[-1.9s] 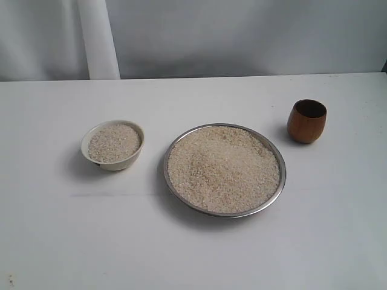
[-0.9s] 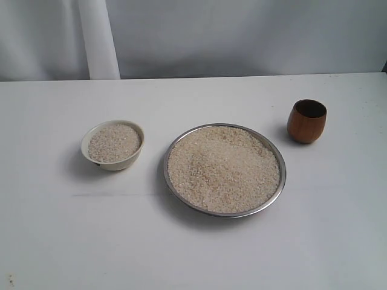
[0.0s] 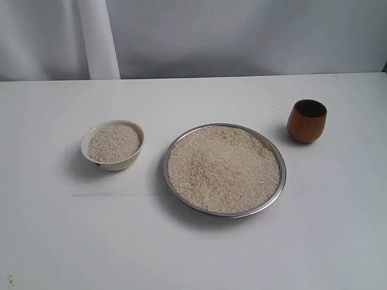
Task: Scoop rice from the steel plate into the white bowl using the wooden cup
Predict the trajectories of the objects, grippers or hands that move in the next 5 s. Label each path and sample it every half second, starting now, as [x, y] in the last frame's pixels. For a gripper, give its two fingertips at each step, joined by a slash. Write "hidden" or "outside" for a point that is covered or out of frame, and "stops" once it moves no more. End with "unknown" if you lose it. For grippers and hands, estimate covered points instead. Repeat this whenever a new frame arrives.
robot's right gripper: outside outside outside outside outside [376, 31]/[376, 31] outside [340, 76]/[340, 76] [296, 70]/[346, 58] [292, 76]/[343, 65] [289, 95]/[337, 85]

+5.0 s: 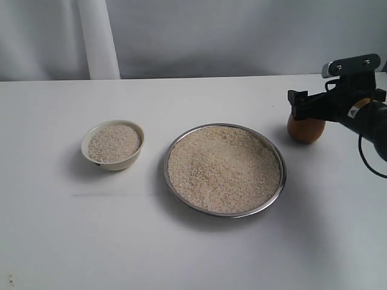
wooden cup: [307, 121] [307, 121] [307, 121] [307, 121] [307, 121] [306, 121] [305, 120] [305, 105] [304, 53] [295, 74] [286, 96]
robot's right gripper: [289, 95]/[337, 85] [282, 108]/[327, 96] [285, 114]/[329, 104] [280, 114]/[323, 104] [279, 116]/[321, 106] [278, 112]/[319, 102] [280, 112]/[309, 107] [278, 111]/[307, 106] [277, 56]/[310, 27] [273, 51]/[285, 0] [279, 111]/[267, 71]

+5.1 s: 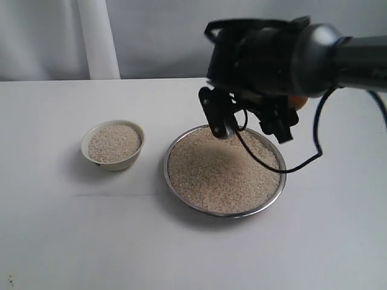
wooden cup: [284, 100] [268, 136] [257, 154] [251, 157] [246, 155] [242, 153] [237, 156] [235, 155] [235, 146] [230, 97] [167, 51]
robot's right gripper: [281, 118]/[265, 81] [277, 150]/[255, 120] [255, 175]/[237, 144] [250, 180]/[234, 148] [239, 183]/[229, 150] [230, 184]/[228, 150] [217, 184]/[220, 150] [228, 172]/[242, 142] [213, 151]/[236, 123] [205, 104]/[231, 74] [141, 62]/[165, 24]

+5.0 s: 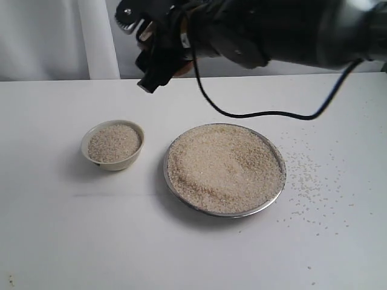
wooden cup: [167, 51] [140, 93] [133, 113] [129, 109] [129, 100] [125, 85] [119, 95] [180, 98] [241, 101] [266, 117] [260, 135]
robot's right gripper: [141, 62]/[165, 24] [114, 102]/[127, 66] [129, 122]/[129, 86] [128, 124]/[109, 92] [133, 114]/[106, 87] [133, 98]/[100, 74] [117, 115]/[97, 78] [169, 93]/[170, 50] [230, 122]/[229, 85] [268, 142]/[256, 108] [265, 155]/[248, 125]

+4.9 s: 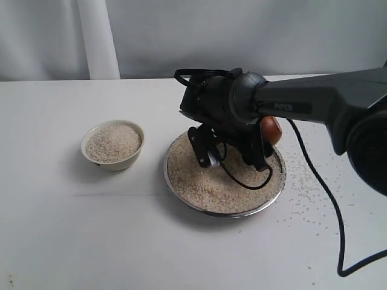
wooden cup: [262, 133] [251, 142] [235, 142] [227, 142] [229, 146] [233, 149] [234, 140] [208, 106] [166, 75] [153, 85] [141, 95]
robot's right gripper: [266, 153]/[249, 123] [254, 163]/[238, 134] [233, 166]/[220, 136] [222, 170]/[213, 139] [217, 175]/[211, 143] [209, 171]/[214, 138] [217, 169]/[228, 137] [205, 113]/[225, 82] [100, 94]/[118, 56] [109, 134]/[109, 96] [125, 120]/[112, 84]

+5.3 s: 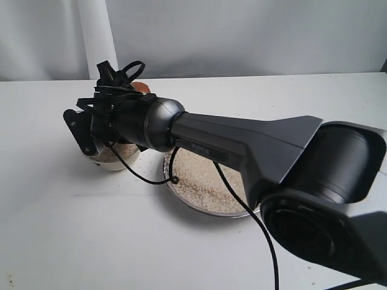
wooden cup: [133, 101] [130, 100] [127, 95] [124, 92] [172, 91] [238, 94] [257, 118] [252, 127] [240, 131] [233, 136] [233, 138]
steel plate of rice: [225, 170] [225, 170] [225, 170] [225, 170] [225, 170] [225, 170] [225, 170] [225, 173] [225, 175] [226, 181] [226, 187]
robot's right gripper: [134, 118]/[117, 85] [132, 115]/[107, 86] [130, 110]/[99, 86] [131, 106]/[98, 82] [126, 89]/[128, 45] [231, 131]/[233, 96] [264, 144]/[249, 115] [256, 150]/[239, 124] [241, 154]/[224, 127] [234, 158]/[218, 130] [235, 162]/[223, 131]

